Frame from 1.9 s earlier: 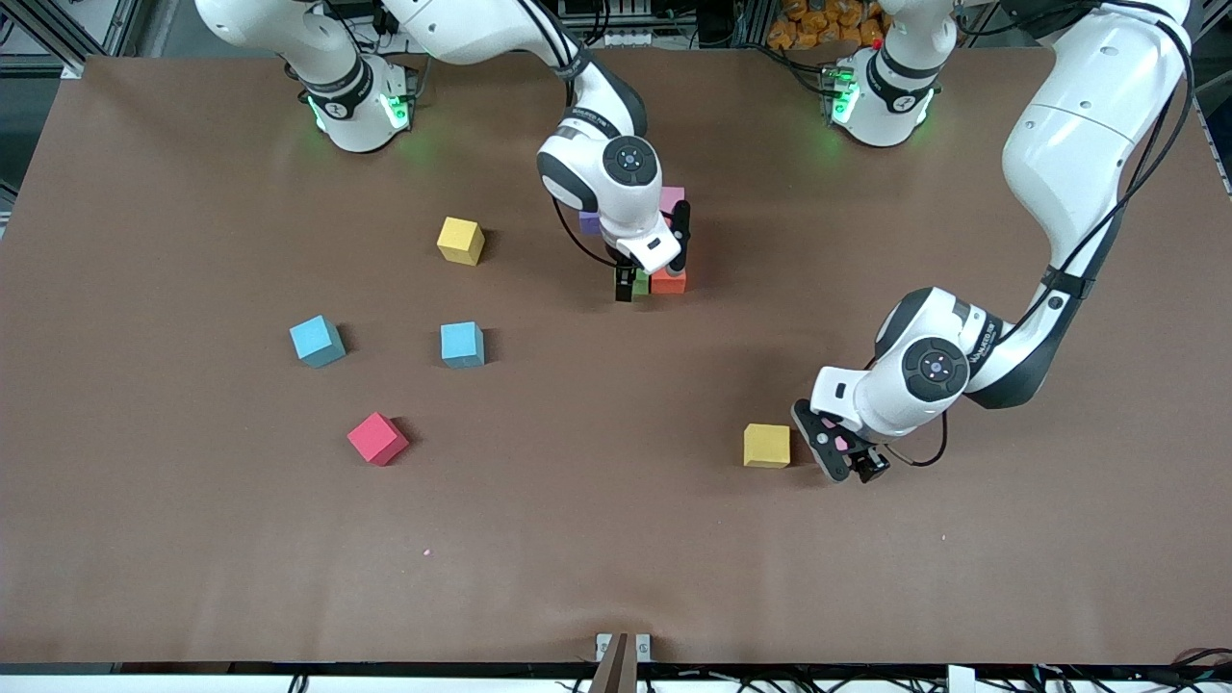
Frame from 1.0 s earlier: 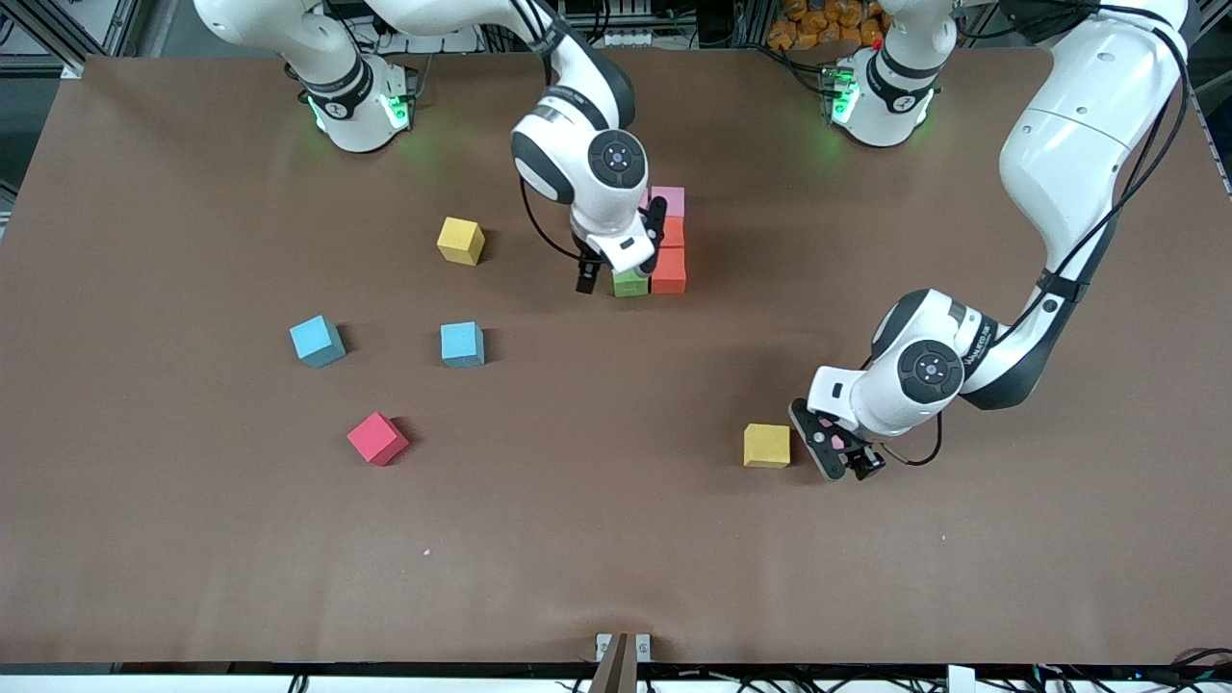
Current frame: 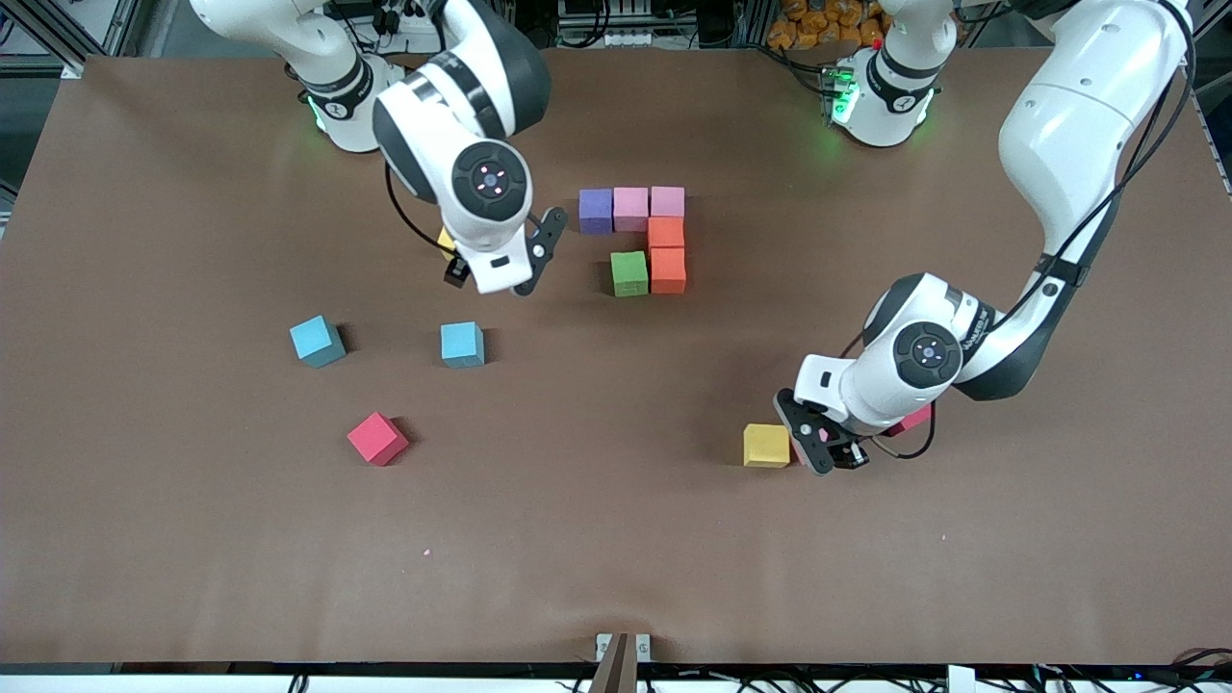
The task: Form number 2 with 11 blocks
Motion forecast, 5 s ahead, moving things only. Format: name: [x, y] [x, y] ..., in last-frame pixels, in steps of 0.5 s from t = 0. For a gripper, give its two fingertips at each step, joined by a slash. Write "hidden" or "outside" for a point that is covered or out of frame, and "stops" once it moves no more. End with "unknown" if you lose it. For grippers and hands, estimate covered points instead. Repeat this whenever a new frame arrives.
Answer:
pink block: [812, 445] [744, 405] [676, 366] [617, 332] [594, 316] [576, 294] [577, 276] [584, 272] [585, 281] [587, 281] [600, 277]
robot's left gripper: [806, 425]/[822, 453] [743, 389]/[767, 411] [678, 355]/[701, 378] [600, 307]/[618, 332] [579, 297]/[591, 323] [564, 276]/[574, 302] [565, 256]/[573, 281] [576, 257]/[582, 281] [576, 266]/[581, 290] [577, 267]/[582, 291] [592, 264]/[597, 287]
robot's right gripper: [462, 266]/[488, 214] [439, 274]/[469, 222] [422, 295]/[454, 246] [422, 296]/[453, 247] [380, 312]/[417, 266] [365, 316]/[403, 272] [335, 317]/[376, 276] [267, 319]/[314, 288] [222, 315]/[275, 285] [266, 327]/[316, 297] [292, 346]/[340, 318]

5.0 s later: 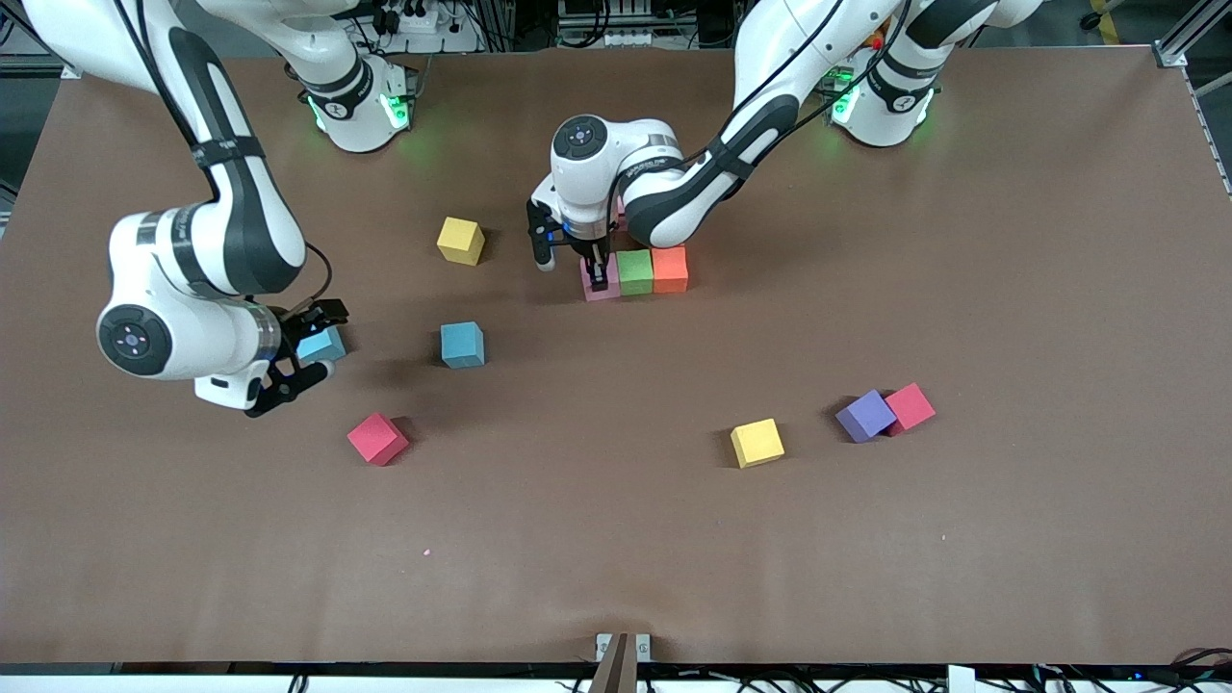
light blue block: [462, 345] [462, 345] [462, 345] [462, 345] [462, 345] [462, 345] [462, 347] [473, 352] [509, 358] [549, 358] [585, 349]
robot's left gripper: [592, 263]/[597, 287] [593, 256]/[602, 293] [566, 248]/[584, 290] [642, 299]/[681, 339] [737, 376]/[789, 406] [780, 407]/[839, 420] [759, 431]/[813, 418] [726, 444]/[774, 422] [734, 445]/[782, 426] [742, 449]/[790, 430] [750, 448]/[784, 435]
robot's right gripper: [294, 346]/[341, 319] [327, 362]/[372, 335] [383, 363]/[427, 337] [406, 355]/[453, 336] [436, 350]/[484, 334] [432, 351]/[479, 337] [441, 348]/[470, 340] [453, 355]/[480, 350] [495, 353]/[522, 351] [536, 352]/[563, 353] [575, 338]/[602, 340]

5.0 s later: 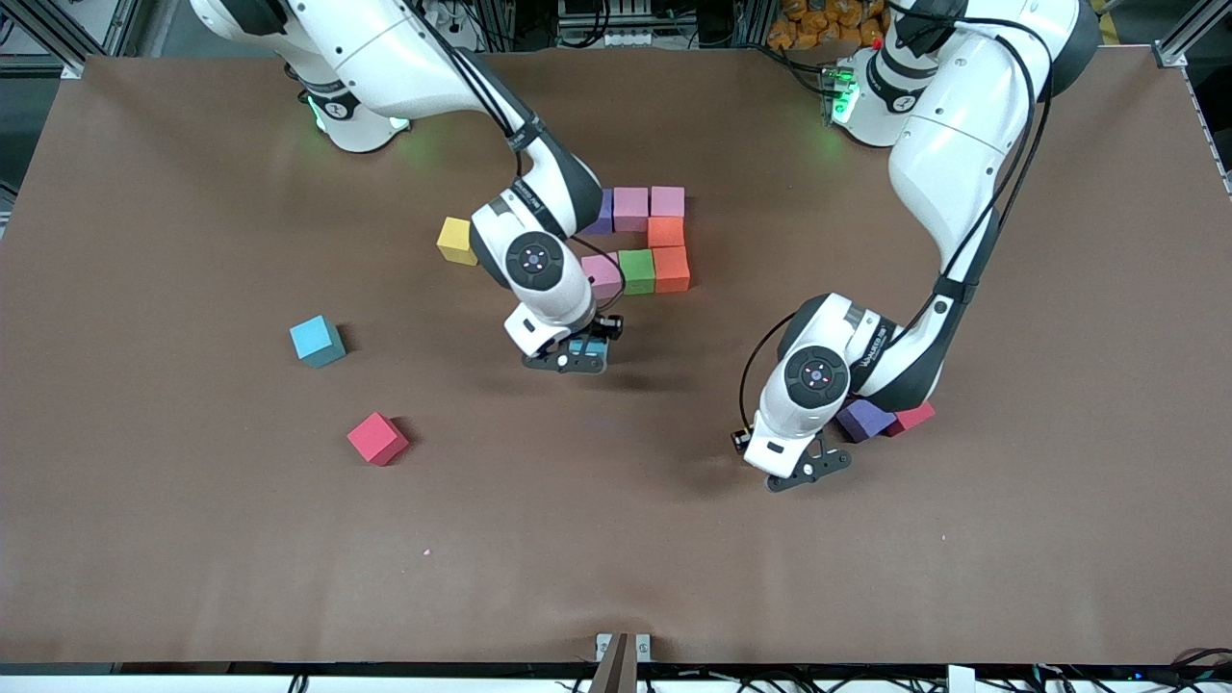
light blue block: [587, 348] [603, 329] [608, 318] [607, 315] [606, 312] [605, 308] [604, 305] [603, 304] hidden hidden hidden
yellow block: hidden hidden hidden hidden [698, 427] [686, 419] [680, 414] hidden hidden [609, 350] [606, 346]
robot's left gripper: [750, 448]/[784, 436] [750, 449]/[781, 437] [734, 445]/[766, 434] [702, 435]/[734, 426] [680, 424]/[712, 415] [671, 420]/[703, 411] [660, 413]/[692, 405] [622, 384]/[655, 377] [593, 356]/[626, 350] [592, 353]/[625, 348] [588, 344]/[620, 340]
robot's right gripper: [576, 336]/[603, 337] [587, 315]/[614, 314] [588, 310]/[615, 309] [589, 309]/[615, 308] [590, 306]/[617, 305] [590, 305]/[617, 303] [573, 301]/[622, 299] [519, 322]/[572, 326] [410, 370]/[463, 377] [344, 403]/[398, 411] [332, 416]/[377, 441]

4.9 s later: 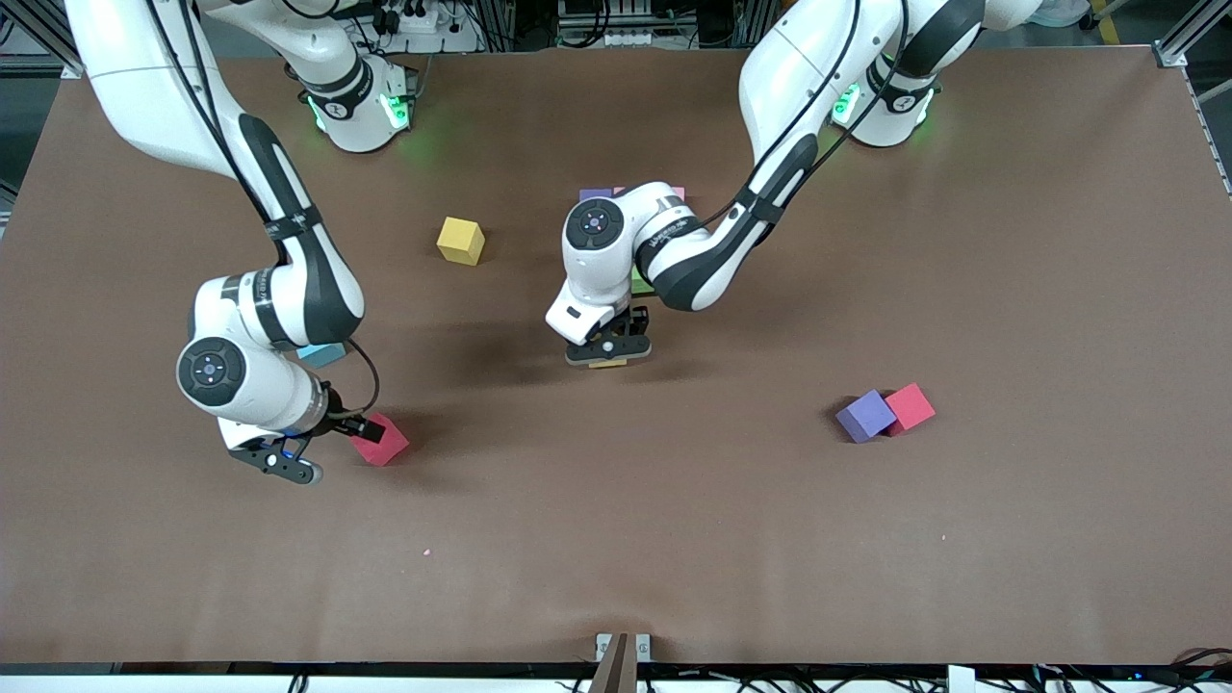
red block: [377, 439] [377, 439] [377, 439] [377, 439] [377, 435] [392, 432] [463, 412] [563, 370] [634, 330] [654, 333] [651, 337]
robot's left gripper: [589, 346]/[621, 342] [589, 343]/[621, 340] [586, 337]/[618, 334] [577, 338]/[626, 334] [598, 369]/[652, 360] [721, 409]/[782, 401] [853, 415]/[916, 425] [906, 398]/[962, 423] [902, 382]/[951, 414] [906, 382]/[949, 419] [896, 386]/[937, 423]
robot's right gripper: [325, 415]/[373, 433] [338, 418]/[378, 449] [351, 419]/[387, 453] [352, 421]/[387, 454] [354, 428]/[379, 450] [367, 426]/[390, 445] [444, 403]/[465, 427] [548, 355]/[563, 382] [622, 312]/[632, 341] [647, 315]/[654, 344] [642, 321]/[646, 349]

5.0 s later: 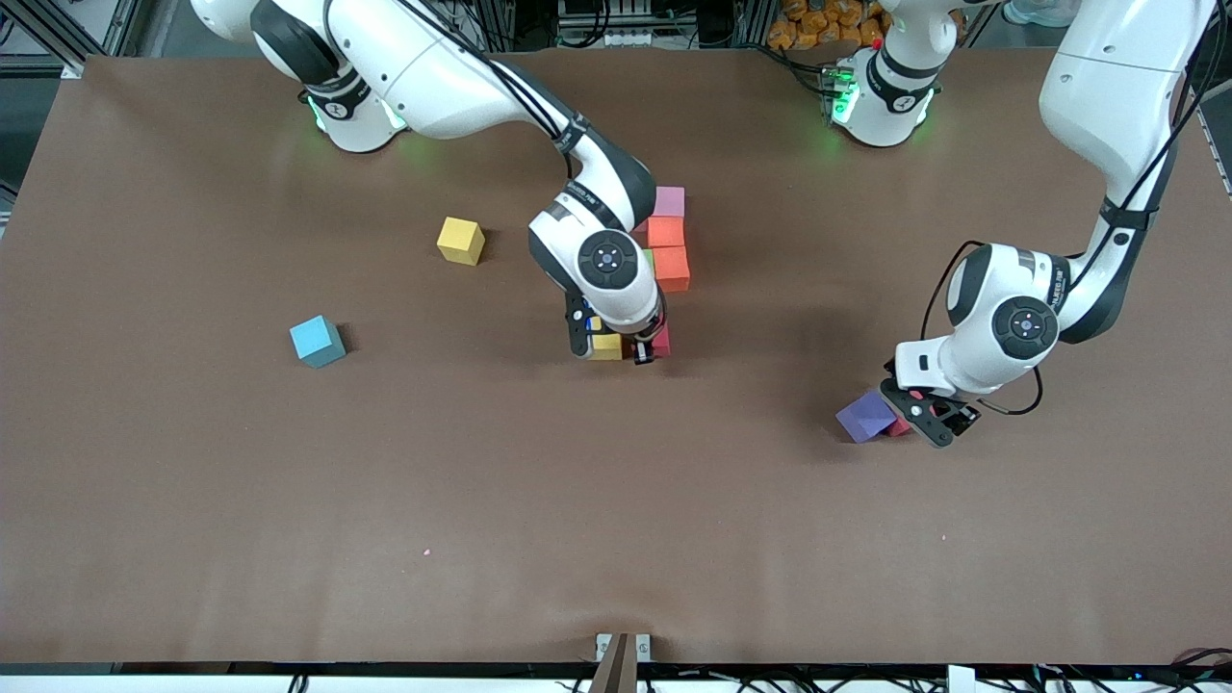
red block: [907, 408] [907, 409] [916, 418] [902, 415] [845, 404] [800, 397] [757, 383] [725, 366] [699, 355] [686, 347] [678, 343]
robot's left gripper: [895, 386]/[936, 424] [892, 390]/[929, 424] [912, 407]/[939, 429] [907, 397]/[932, 420] [847, 384]/[868, 410] [802, 380]/[817, 408] [761, 365]/[773, 393] [722, 346]/[735, 373] [699, 337]/[714, 361] [688, 330]/[703, 354] [682, 324]/[695, 348]
robot's right gripper: [642, 320]/[646, 349] [638, 322]/[643, 349] [635, 325]/[639, 353] [631, 325]/[635, 353] [629, 319]/[635, 358] [628, 315]/[635, 363] [598, 330]/[612, 380] [509, 375]/[533, 425] [417, 392]/[452, 438] [331, 405]/[379, 436] [308, 392]/[363, 414]

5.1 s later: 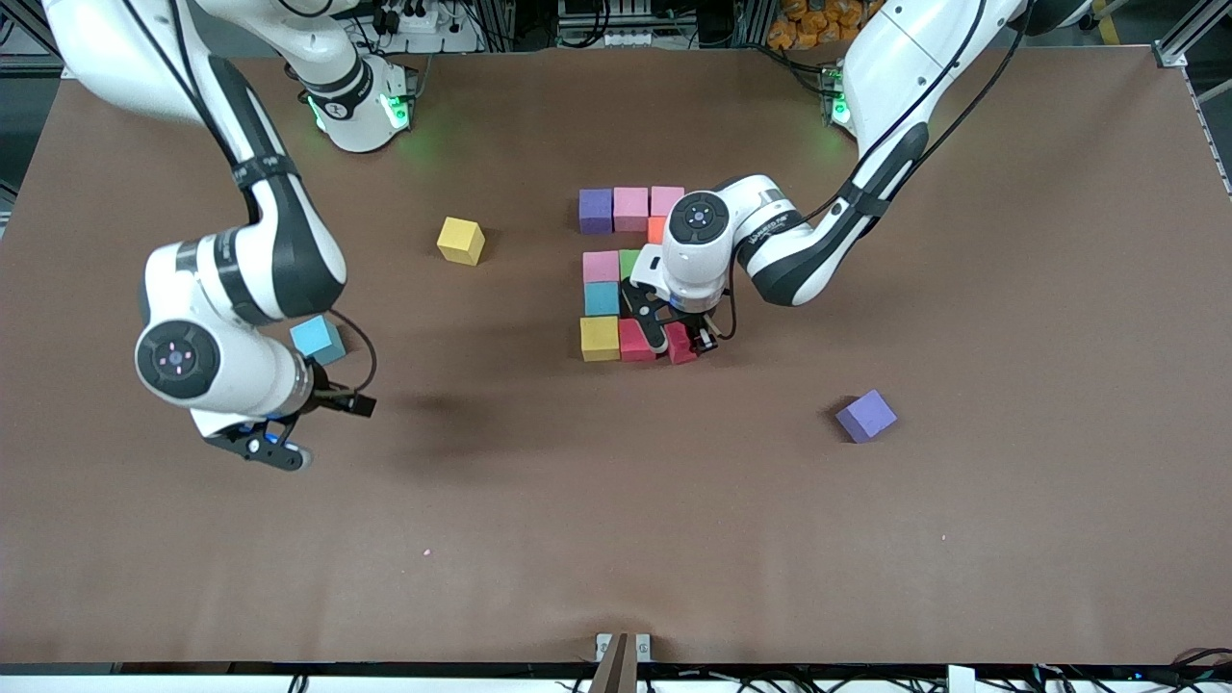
robot's left gripper: [682, 324]/[694, 348] [681, 324]/[692, 348] [676, 327]/[686, 351] [666, 325]/[676, 350] [660, 316]/[679, 358] [691, 314]/[721, 357] [752, 314]/[801, 357] [854, 341]/[926, 374] [942, 318]/[1028, 333] [948, 279]/[1038, 278] [961, 281]/[1051, 277]
robot's right gripper: [307, 385]/[363, 403] [271, 368]/[333, 371] [269, 343]/[336, 339] [262, 319]/[330, 313] [239, 322]/[310, 306] [145, 313]/[222, 299] [78, 289]/[159, 280] [54, 264]/[137, 256] [44, 255]/[127, 247] [32, 246]/[115, 241] [23, 269]/[108, 264]

